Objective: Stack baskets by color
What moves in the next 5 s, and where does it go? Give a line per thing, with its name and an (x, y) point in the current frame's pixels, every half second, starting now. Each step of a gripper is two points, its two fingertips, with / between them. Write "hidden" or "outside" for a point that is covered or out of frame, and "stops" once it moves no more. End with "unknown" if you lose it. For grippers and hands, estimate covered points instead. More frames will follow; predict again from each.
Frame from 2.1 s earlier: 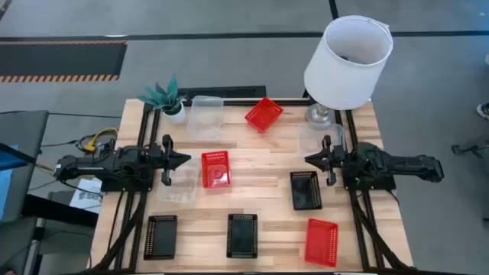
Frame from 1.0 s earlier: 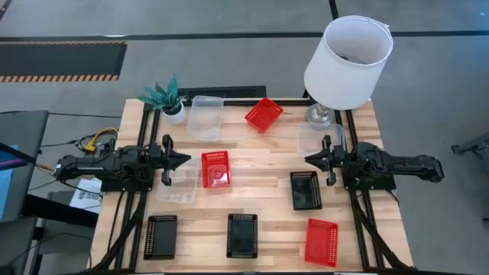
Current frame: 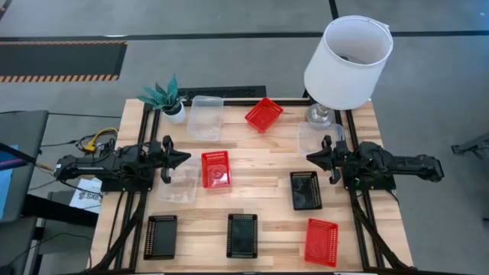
robot's left gripper: (191, 156)/(191, 156) (190, 151)/(190, 151) (177, 139)/(175, 145) (177, 157)/(174, 163) (179, 163)/(180, 166) (176, 178)/(176, 180) (188, 172)/(191, 180) (193, 171)/(197, 181) (189, 156)/(193, 164) stops
robot's right gripper: (307, 158)/(306, 156) (308, 154)/(307, 151) (335, 136)/(333, 128) (334, 163)/(337, 161) (340, 189)/(346, 186) (335, 228)/(343, 223) (329, 236)/(341, 232) (324, 240)/(337, 235) (336, 244)/(350, 239) (326, 248)/(340, 245) (334, 242)/(335, 242)

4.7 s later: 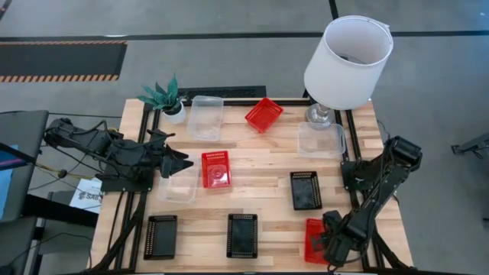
red plastic basket: (321, 242) (322, 249) (314, 247) (293, 208) (272, 155) (271, 157) stops
robot's left gripper: (189, 156)/(193, 163) (188, 154)/(194, 161) (188, 153)/(194, 159) (188, 152)/(194, 159) (188, 150)/(194, 157) stops
robot's right gripper: (328, 244)/(338, 242) (336, 245)/(337, 244) (328, 241)/(328, 241) (304, 203)/(304, 203) (284, 153)/(284, 153) (276, 151)/(276, 151) (278, 155)/(280, 155) (278, 154)/(285, 152) (261, 140)/(270, 140) (261, 131)/(271, 133) (257, 127)/(267, 129)

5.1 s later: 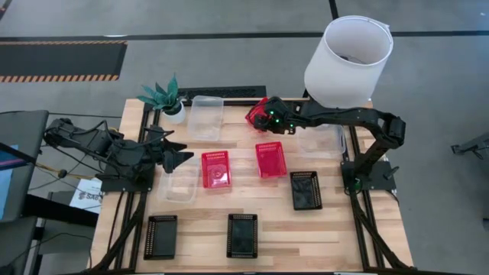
robot's right gripper: (257, 127)/(267, 129) (258, 125)/(267, 128) (265, 122)/(274, 125) (264, 122)/(273, 125) (265, 122)/(273, 125) (265, 122)/(274, 125) (265, 121)/(274, 125) (266, 121)/(275, 124) (268, 118)/(276, 122) (261, 125)/(268, 129) (265, 126)/(270, 129)

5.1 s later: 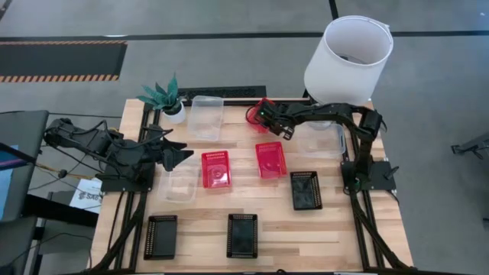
red plastic basket: (264, 115) (257, 118) (240, 112) (268, 114) (274, 130) (271, 144) (268, 149) (268, 151) (269, 152) (268, 155) (268, 157)
robot's right gripper: (264, 127)/(269, 129) (262, 129)/(262, 129) (249, 119)/(249, 119) (280, 124)/(280, 124) (295, 141)/(295, 141) (286, 159)/(286, 159) (281, 160)/(282, 160) (282, 162)/(282, 162) (282, 163)/(283, 163) (283, 166)/(283, 166) (282, 168)/(282, 167)

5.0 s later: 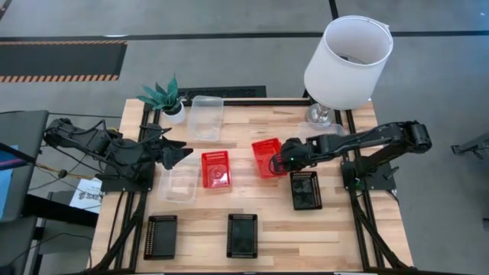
red plastic basket: (215, 170) (215, 170) (215, 170) (215, 170) (215, 170) (215, 170) (216, 170) (216, 170) (225, 154) (264, 145) (268, 148)
robot's right gripper: (282, 168)/(282, 167) (281, 167)/(283, 167) (284, 167)/(289, 167) (250, 155)/(254, 155) (228, 169)/(234, 168) (225, 173)/(235, 171) (225, 174)/(232, 172) (228, 172)/(228, 172) (230, 153)/(230, 153) (289, 143)/(289, 143) (289, 149)/(289, 149)

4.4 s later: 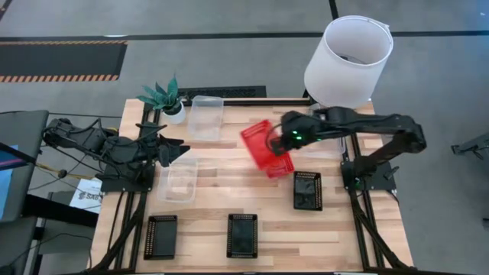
red plastic basket: (263, 144) (267, 148) (272, 151) (275, 154) (276, 154) (277, 156) (277, 156) (277, 156) (277, 154) (277, 149) (278, 146)
robot's right gripper: (277, 144)/(277, 144) (293, 148)/(294, 148) (286, 153)/(286, 152) (285, 155)/(286, 154) (286, 155)/(288, 155) (283, 155)/(285, 154) (266, 159)/(270, 158) (265, 161)/(272, 159) (265, 162)/(266, 162) (271, 158)/(271, 158) (273, 156)/(273, 156)

